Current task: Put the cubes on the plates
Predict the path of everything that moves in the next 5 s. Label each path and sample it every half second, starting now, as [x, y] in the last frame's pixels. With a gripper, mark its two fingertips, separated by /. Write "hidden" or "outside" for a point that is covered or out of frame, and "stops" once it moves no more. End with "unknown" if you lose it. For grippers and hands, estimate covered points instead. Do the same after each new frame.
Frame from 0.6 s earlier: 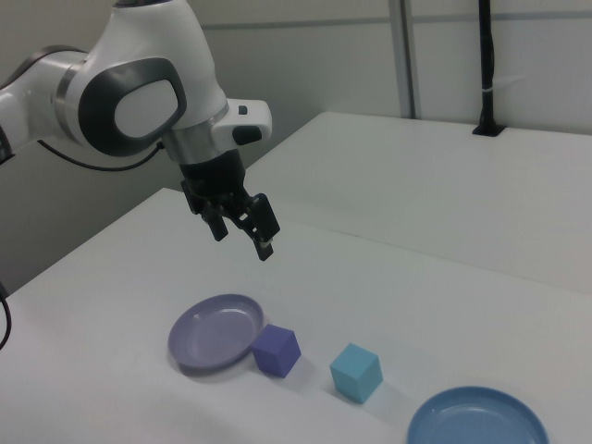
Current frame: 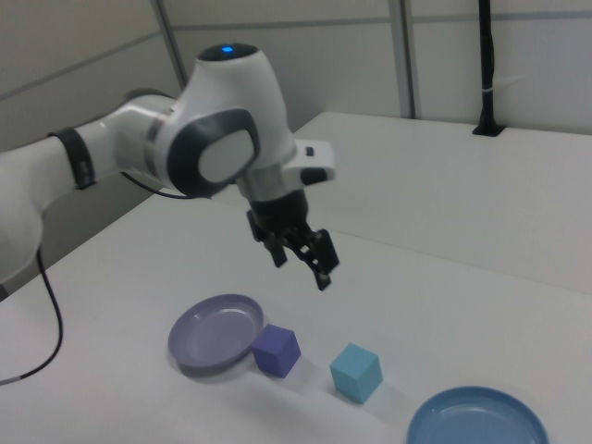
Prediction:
light blue cube: [356, 373] [356, 373] [363, 375] [378, 380] [419, 402] [469, 431] stops
purple cube: [276, 351] [276, 351] [276, 351] [276, 351] [276, 351] [276, 351] [276, 351] [276, 351] [276, 351] [276, 351] [255, 330]
gripper: [324, 287]/[285, 266] [376, 348]/[337, 329] [384, 382]/[344, 366] [383, 391]/[350, 377] [438, 395]/[409, 381] outside/[456, 430] [487, 407]/[436, 382] [364, 346]/[326, 327] [296, 345]/[260, 331] [281, 354]/[249, 343] [280, 354]/[259, 346]

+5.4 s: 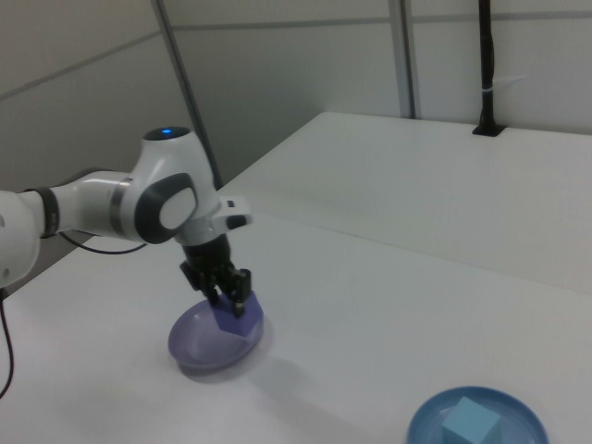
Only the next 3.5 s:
purple cube: [237, 311] [228, 322] [221, 331] stops
gripper: [244, 316]/[222, 310] [221, 324]/[201, 320] [226, 310]/[193, 305] [254, 280]/[219, 270] [266, 273]/[230, 256] [271, 269]/[235, 252] [268, 284]/[233, 265] [282, 291]/[247, 270]

